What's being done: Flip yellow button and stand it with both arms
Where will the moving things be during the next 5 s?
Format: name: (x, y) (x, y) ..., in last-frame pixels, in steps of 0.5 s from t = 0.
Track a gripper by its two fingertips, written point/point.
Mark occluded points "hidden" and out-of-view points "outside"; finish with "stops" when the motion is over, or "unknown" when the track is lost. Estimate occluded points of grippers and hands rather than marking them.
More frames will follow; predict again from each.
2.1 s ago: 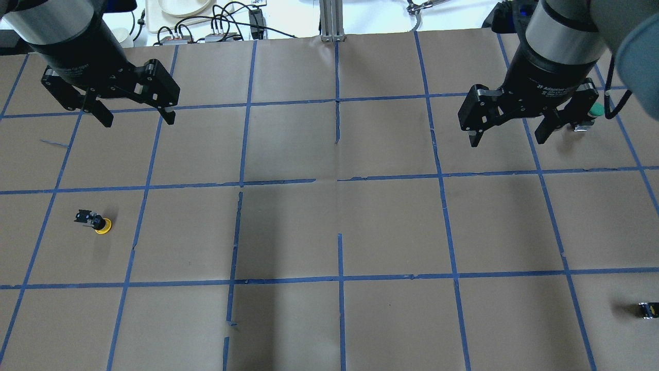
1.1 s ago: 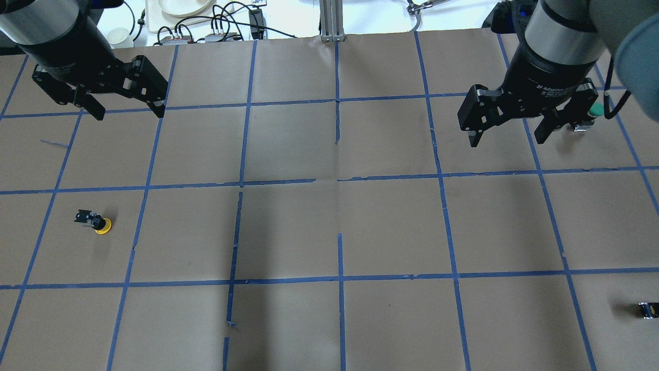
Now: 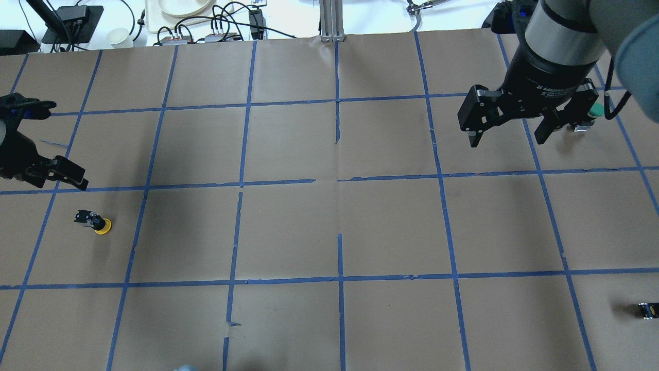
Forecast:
yellow push button: (94, 222) (94, 222) (94, 222) (94, 222) (94, 222) (94, 222) (94, 222) (101, 218) (118, 207) (175, 191) (231, 172)
robot's left gripper: (42, 189)/(80, 192) (54, 208)/(86, 215) (65, 211)/(97, 218) (67, 212)/(99, 218) (69, 214)/(101, 219) (72, 215)/(102, 220) (76, 215)/(102, 220) (81, 216)/(96, 219) (104, 204)/(119, 205) (177, 185)/(190, 184) (246, 160)/(256, 152)
robot's right gripper: (475, 140)/(535, 138) (475, 140)/(534, 139) (476, 140)/(536, 139) (477, 141)/(536, 140) (477, 141)/(536, 140) (477, 142)/(536, 142) (478, 141)/(537, 146) (481, 136)/(540, 146) (475, 112)/(527, 135) (446, 80)/(480, 122) (438, 59)/(460, 108)

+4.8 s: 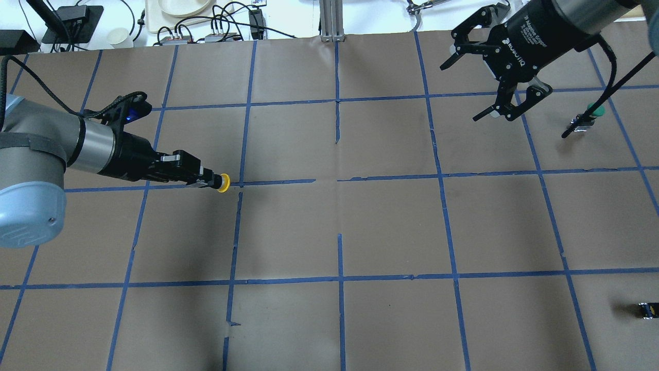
yellow push button: (212, 180) (264, 154) (307, 120) (323, 109) (326, 107) (326, 106) (327, 106) (327, 108) (327, 108) (328, 106) (376, 97)
robot's left gripper: (222, 171)/(234, 165) (276, 133)/(281, 119) (304, 121)/(304, 102) (318, 117)/(317, 97) (320, 114)/(319, 95) (320, 115)/(319, 95) (320, 114)/(319, 95) (321, 115)/(320, 96) (321, 117)/(320, 98) (319, 123)/(317, 89) (305, 126)/(304, 81)
robot's right gripper: (444, 62)/(468, 110) (422, 49)/(437, 101) (396, 41)/(407, 97) (369, 54)/(384, 111) (359, 57)/(376, 116) (353, 61)/(370, 122) (345, 69)/(364, 129) (343, 79)/(357, 124) (343, 89)/(351, 116) (344, 88)/(353, 115) (383, 74)/(389, 100)

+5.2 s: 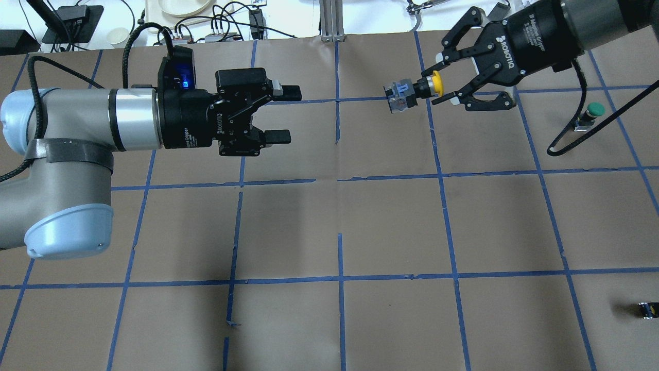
yellow push button: (413, 91) (463, 115) (539, 139) (590, 151) (596, 157) hidden hidden hidden hidden hidden hidden
robot's left gripper: (293, 134)/(302, 94) (268, 137)/(295, 106) (218, 131)/(261, 113) (149, 128)/(203, 127) (133, 129)/(187, 130) (136, 130)/(187, 125) (134, 127)/(186, 122) (116, 137)/(170, 135) stops
robot's right gripper: (424, 75)/(432, 99) (500, 114)/(514, 131) (566, 132)/(585, 144) (602, 133)/(621, 143) (603, 151)/(619, 162) (606, 165)/(622, 176) (620, 172)/(636, 183) (622, 175)/(638, 186) (619, 176)/(635, 187) (618, 177)/(634, 190) (613, 172)/(641, 193)

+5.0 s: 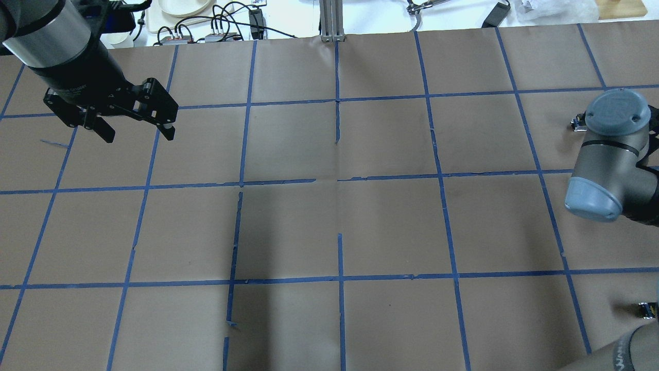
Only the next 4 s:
robot's right gripper: (613, 172)/(641, 193) (608, 158)/(645, 183) (610, 132)/(653, 153) (579, 111)/(628, 131) (494, 110)/(548, 122) (469, 128)/(527, 135) (470, 143)/(528, 147) (472, 147)/(530, 152) (474, 148)/(533, 152)

